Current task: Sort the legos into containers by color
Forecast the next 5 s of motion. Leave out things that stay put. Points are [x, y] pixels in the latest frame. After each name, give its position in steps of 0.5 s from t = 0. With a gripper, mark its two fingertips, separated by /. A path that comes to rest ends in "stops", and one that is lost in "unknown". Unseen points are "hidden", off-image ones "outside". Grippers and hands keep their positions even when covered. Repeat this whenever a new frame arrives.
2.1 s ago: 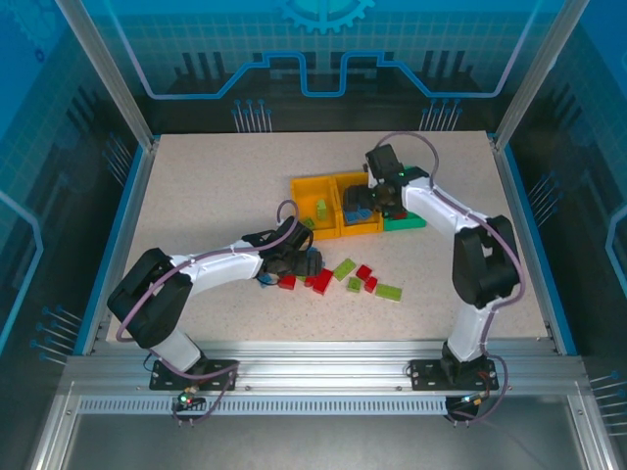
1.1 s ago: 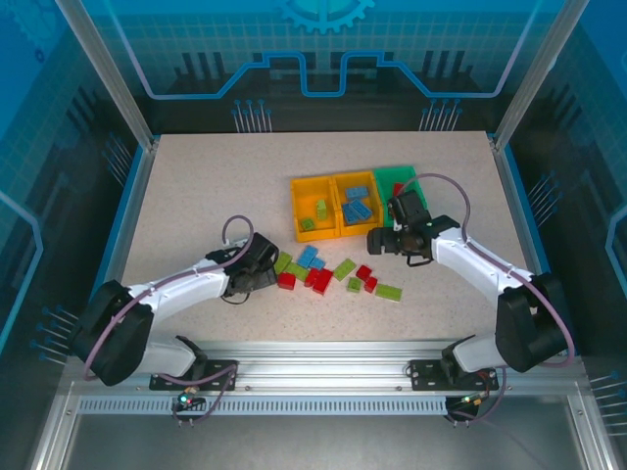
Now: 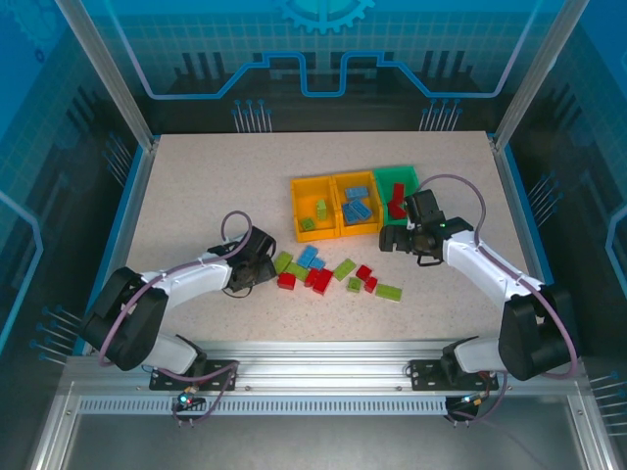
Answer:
robot's left gripper: [243, 279]/[265, 270] [254, 273]/[261, 270] [296, 209]/[304, 207] [357, 188]/[364, 188] [349, 192]/[368, 193] [326, 200]/[354, 201] [303, 215]/[333, 217] [291, 221]/[321, 222] [285, 227]/[316, 229] [282, 231]/[314, 232] [281, 232]/[313, 232]
robot's right gripper: [388, 241]/[421, 243] [389, 240]/[422, 243] [398, 235]/[429, 240] [376, 275]/[401, 273] [371, 284]/[396, 283] [365, 286]/[386, 286] [373, 281]/[383, 281] [377, 257]/[391, 258] [369, 281]/[386, 282] [375, 283]/[382, 283] [389, 235]/[396, 235]

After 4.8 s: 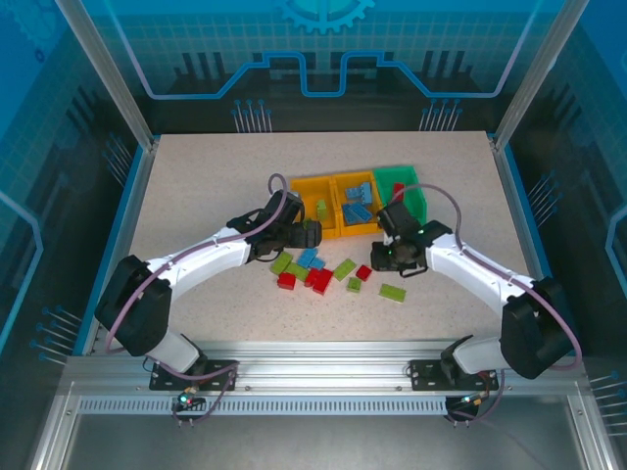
blue lego brick: [307, 257] [307, 257] [307, 257] [307, 257] [306, 257] [308, 252] [314, 241] [322, 228] [339, 210] [350, 200] [349, 199]
robot's left gripper: [282, 231]/[314, 232] [279, 234]/[311, 235] [286, 242]/[318, 245] [292, 250]/[320, 255] [296, 248]/[318, 251] [298, 250]/[314, 252] [303, 250]/[312, 252] [321, 213]/[330, 213] [356, 188]/[364, 188] [342, 191]/[363, 190] [331, 195]/[362, 193]
robot's right gripper: [377, 262]/[384, 262] [394, 207]/[401, 207] [392, 204]/[413, 205] [396, 222]/[420, 224] [397, 226]/[423, 227] [399, 226]/[426, 227] [399, 225]/[427, 227] [394, 241]/[421, 242] [365, 269]/[389, 264] [359, 276]/[383, 272] [355, 273]/[374, 270]

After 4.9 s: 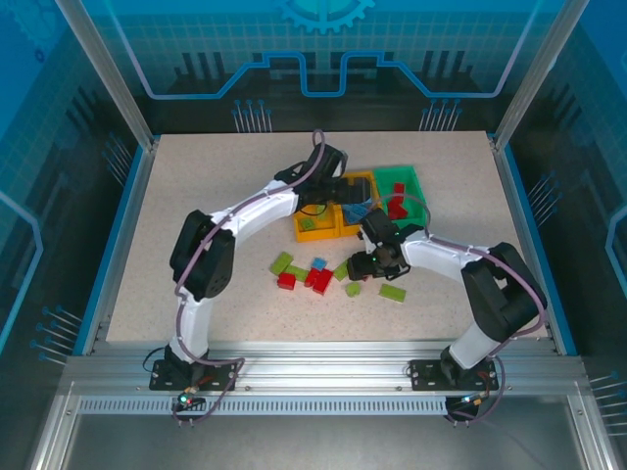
small red lego brick: [364, 273] hidden hidden hidden hidden [398, 201] [398, 201] [398, 201] [398, 201] [398, 201] hidden
robot's left gripper: [334, 195]/[364, 193] [316, 210]/[347, 209] [303, 224]/[334, 223] [302, 254]/[333, 257] [303, 266]/[333, 271] [283, 258]/[316, 260] [251, 261]/[284, 255] [250, 263]/[283, 256] [250, 264]/[283, 256] [250, 265]/[282, 257] [252, 268]/[285, 261]
robot's right gripper: [354, 273]/[376, 270] [361, 270]/[372, 268] [385, 234]/[395, 234] [397, 198]/[407, 199] [390, 197]/[415, 199] [355, 263]/[379, 254] [343, 295]/[364, 279] [341, 299]/[357, 283] [348, 295]/[356, 287] [329, 234]/[338, 229] [309, 209]/[320, 206]

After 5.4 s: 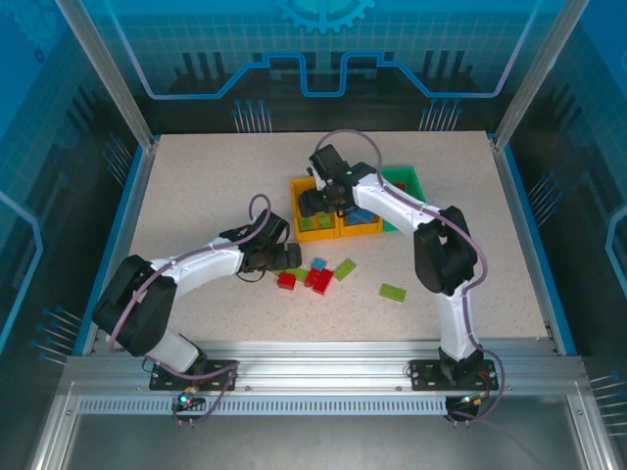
long green lego brick: [393, 293] [393, 293] [393, 293] hidden hidden hidden hidden hidden [307, 211] stops
long green lego brick: [281, 262] [279, 264] [276, 265] [276, 265] [276, 265] [276, 265] [276, 265] [275, 265] [272, 266] [276, 250] [288, 218]
robot's left gripper: [260, 262]/[293, 258] [265, 259]/[290, 257] [268, 260]/[290, 259] [267, 260]/[291, 259] [267, 260]/[293, 258] [267, 260]/[292, 257] [266, 260]/[291, 257] [264, 260]/[288, 258] [265, 260]/[279, 259] [268, 258]/[279, 257] [286, 197]/[298, 195]
robot's right gripper: [306, 209]/[329, 203] [355, 214]/[387, 211] [385, 269]/[420, 275] [380, 286]/[414, 294] [386, 293]/[408, 296] [360, 260]/[380, 260] [313, 204]/[331, 203] [305, 204]/[326, 202] [304, 206]/[332, 203] [341, 207]/[372, 205] [359, 245]/[388, 244]

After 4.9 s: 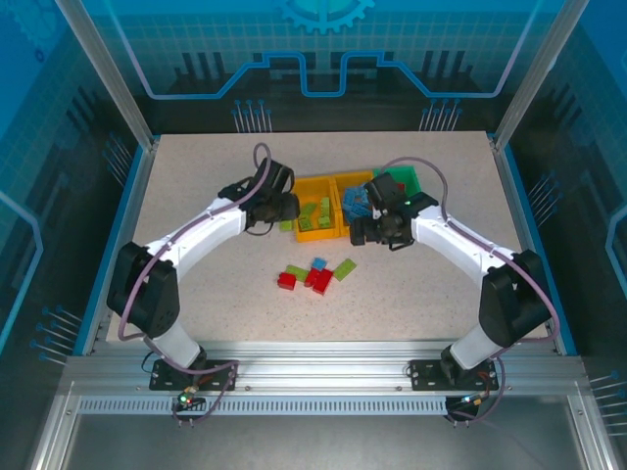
long green lego brick: [286, 218] [298, 218] [309, 218] [316, 218] stops
long green lego brick: [344, 269] [344, 269] [344, 269] [344, 269] [346, 269] [346, 269] [346, 269] [349, 272] [345, 256] [325, 216] [316, 204]
robot's left gripper: [280, 210]/[292, 209] [305, 194]/[318, 193] [299, 198]/[325, 196] [277, 217]/[309, 215] [263, 230]/[296, 228] [261, 235]/[294, 233] [260, 238]/[293, 235] [257, 240]/[291, 237] [255, 242]/[288, 240] [252, 256]/[284, 252] [261, 273]/[292, 272]
robot's right gripper: [358, 237]/[388, 235] [354, 259]/[385, 269] [344, 259]/[371, 274] [343, 262]/[365, 273] [345, 262]/[362, 269] [338, 260]/[362, 270] [341, 262]/[361, 271] [346, 268]/[359, 275] [349, 263]/[360, 267] [317, 202]/[329, 204] [305, 198]/[320, 198]

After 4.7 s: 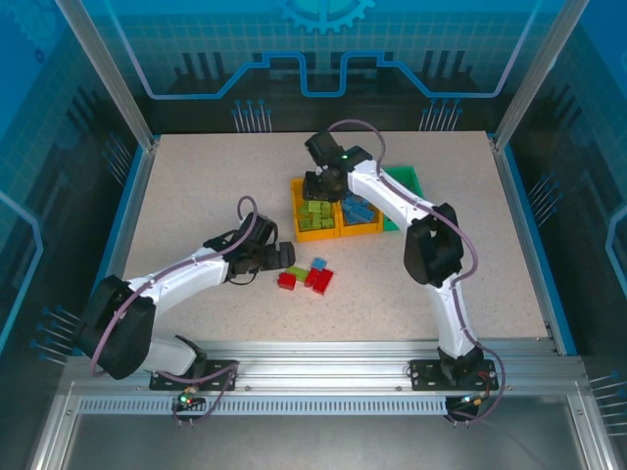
blue lego brick: hidden hidden hidden [365, 193] [364, 193] [357, 193] [330, 192] hidden hidden [320, 194] [320, 194]
blue lego brick: [349, 199] [349, 199] [349, 199] [349, 199] [348, 199] [347, 199] hidden hidden hidden [302, 197] [302, 197]
small red lego brick: hidden hidden [394, 207] [394, 207] [393, 207] [385, 207] [357, 209] hidden hidden [345, 212] [345, 212]
small red lego brick: hidden hidden hidden [398, 201] [397, 201] [389, 201] [360, 203] [352, 207] hidden [352, 208] [352, 208]
long green lego brick: [307, 207] [305, 207] [305, 207] [305, 207] [304, 207] [297, 205] [269, 200] hidden hidden [263, 198] [263, 198]
long green lego brick: [316, 218] [316, 218] [316, 218] [316, 218] [315, 218] [315, 218] hidden hidden hidden [266, 210] [266, 210]
long green lego brick: [315, 202] [317, 206] [317, 210] [317, 210] [316, 210] [315, 210] hidden hidden hidden [271, 203] [271, 203]
red lego brick: [286, 281] hidden hidden hidden hidden hidden hidden hidden hidden [346, 203] [346, 203]
yellow bin: [315, 208] [315, 208] [315, 208] [315, 208] [313, 208] [305, 206] [274, 201] [264, 197] stops
yellow bin: [358, 203] [358, 203] [358, 203] [358, 203] [356, 203] [348, 202] [317, 201] [307, 201] stops
green bin: [401, 198] [401, 198] [401, 198] [401, 198] [400, 198] [391, 198] [360, 201] [350, 205] stops
robot's left gripper: [254, 259]/[287, 255] [264, 278]/[295, 278] [268, 281]/[296, 282] [275, 281]/[294, 283] [275, 279]/[289, 280] [279, 251]/[294, 251] [313, 217]/[327, 219] [327, 202]/[341, 203] [328, 200]/[355, 201] [299, 225]/[331, 228] [294, 259]/[317, 263]
robot's right gripper: [309, 196]/[321, 197] [304, 200]/[322, 200] [316, 194]/[346, 196] [386, 195]/[414, 200] [418, 201]/[439, 205] [409, 209]/[417, 209] [373, 218]/[381, 217] [366, 227]/[372, 227] [368, 230]/[373, 230] [382, 235]/[389, 234] [368, 242]/[389, 243]

